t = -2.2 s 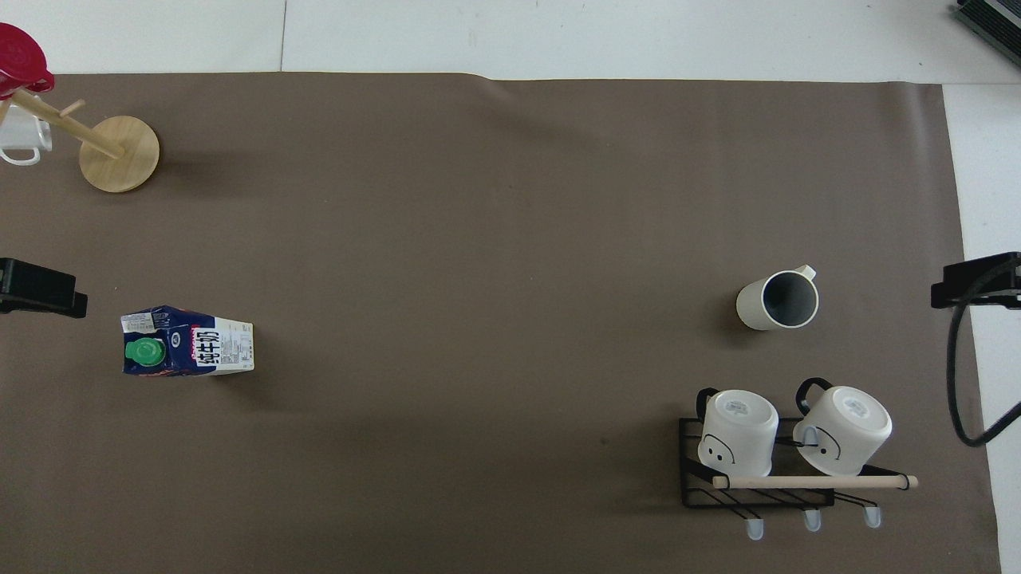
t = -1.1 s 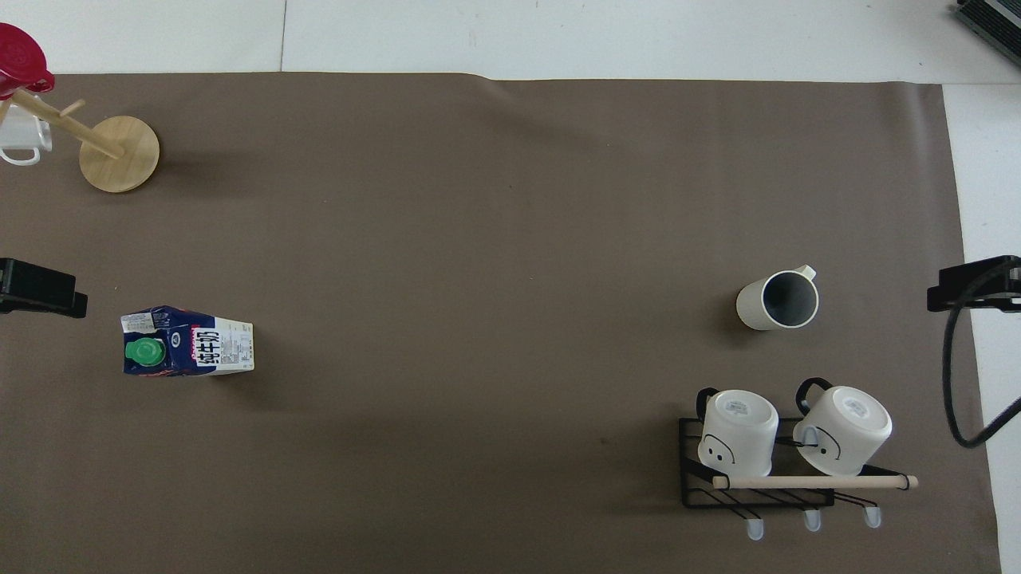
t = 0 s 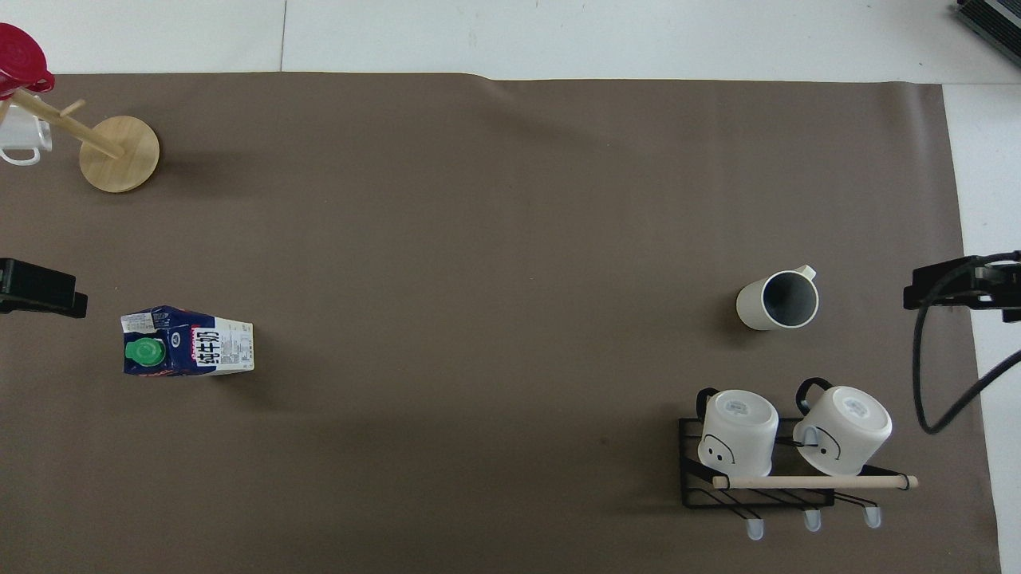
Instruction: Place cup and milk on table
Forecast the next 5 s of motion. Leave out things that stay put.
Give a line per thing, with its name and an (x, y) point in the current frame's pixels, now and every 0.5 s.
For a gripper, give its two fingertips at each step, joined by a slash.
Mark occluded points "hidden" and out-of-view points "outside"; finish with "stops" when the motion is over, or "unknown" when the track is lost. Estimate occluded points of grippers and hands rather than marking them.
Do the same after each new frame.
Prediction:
white cup with dark interior: (777, 300) (777, 300) (777, 300) (777, 300) (777, 300) (776, 299) (773, 290) (744, 276) (694, 284) hidden hidden
robot's left gripper: (75, 303)/outside (75, 303)/outside (75, 303)/outside (75, 303)/outside (75, 303)/outside (75, 303)/outside (75, 303)/outside (75, 303)/outside (75, 303)/outside (81, 304)/outside (127, 315)/(41, 320)
robot's right gripper: (1006, 310)/(913, 298) (883, 296)/(808, 291) (822, 303)/(758, 300) (797, 304)/(738, 301) (790, 303)/(732, 301) (773, 303)/(742, 302) (754, 286)/(752, 286) (731, 265)/(728, 264) (622, 297)/(619, 296) (524, 331)/(522, 330) (508, 325)/(505, 324)

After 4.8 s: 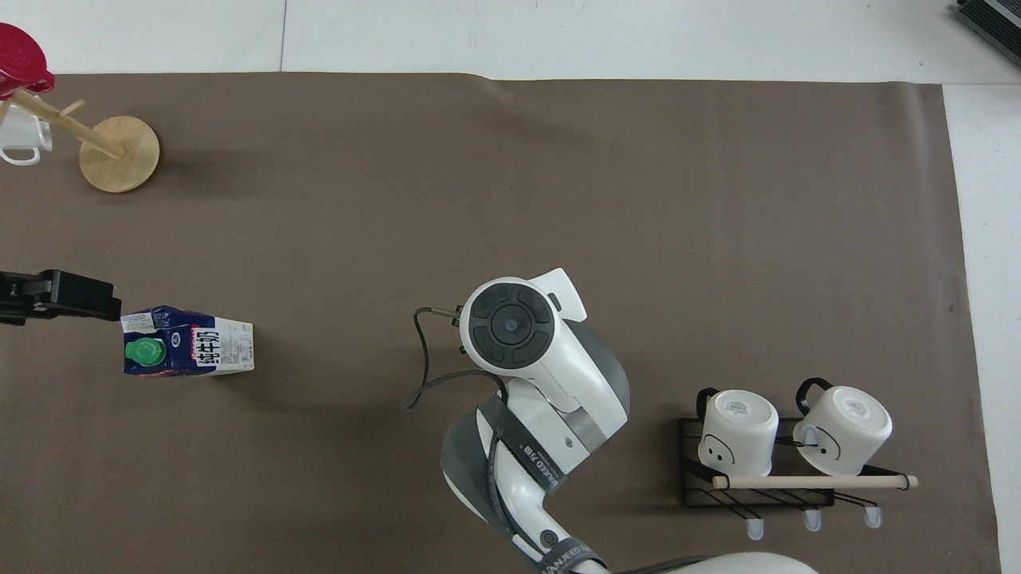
blue milk carton with green cap: (187, 341) (187, 341) (187, 341) (187, 341) (187, 341) (187, 341) (185, 341) (180, 337) (198, 332) (276, 334) (338, 335)
robot's left gripper: (111, 307)/(20, 312) (142, 319)/(58, 323) (166, 327)/(88, 327) (180, 336)/(106, 333) (188, 340)/(116, 338) (187, 342)/(117, 339) (180, 342)/(134, 340) (174, 342)/(137, 340) (185, 329)/(149, 330) (274, 334)/(238, 338) (334, 331)/(300, 336)
robot's right gripper: (503, 330)/(500, 330) (510, 323)/(507, 322) (509, 320)/(507, 319) (511, 320)/(507, 319) (528, 323)/(490, 313) (539, 315)/(477, 299) (623, 308)/(552, 293) (734, 307)/(659, 295) (865, 297)/(786, 287) (947, 295)/(867, 284) (996, 285)/(908, 272)

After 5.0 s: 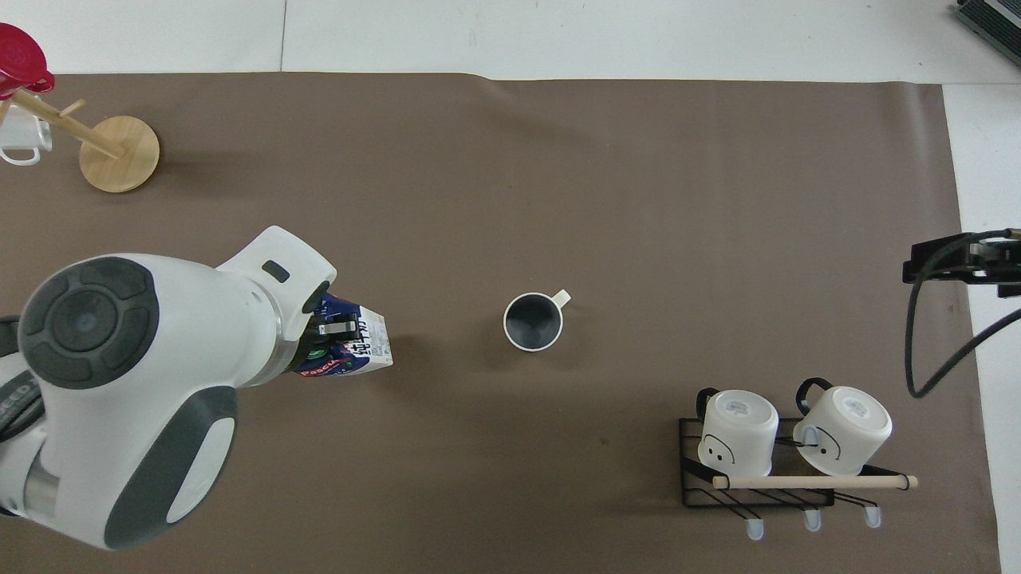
blue milk carton with green cap: (340, 335) (389, 325) (433, 325) stops
robot's left gripper: (336, 331)/(302, 336) (386, 317)/(353, 322) (434, 320)/(403, 325) (438, 319)/(407, 324) (440, 319)/(408, 322) (450, 318)/(397, 322) (453, 305)/(382, 311) (369, 297)/(286, 299) (228, 273)/(137, 274) (128, 288)/(32, 287) (106, 298)/(8, 295)
robot's right gripper: (999, 285)/(910, 272) outside/(970, 291) outside/(951, 292) outside/(946, 294) outside/(946, 294) outside/(949, 295) outside/(945, 295) outside/(943, 295) outside/(938, 293) outside/(936, 293) outside/(931, 291)

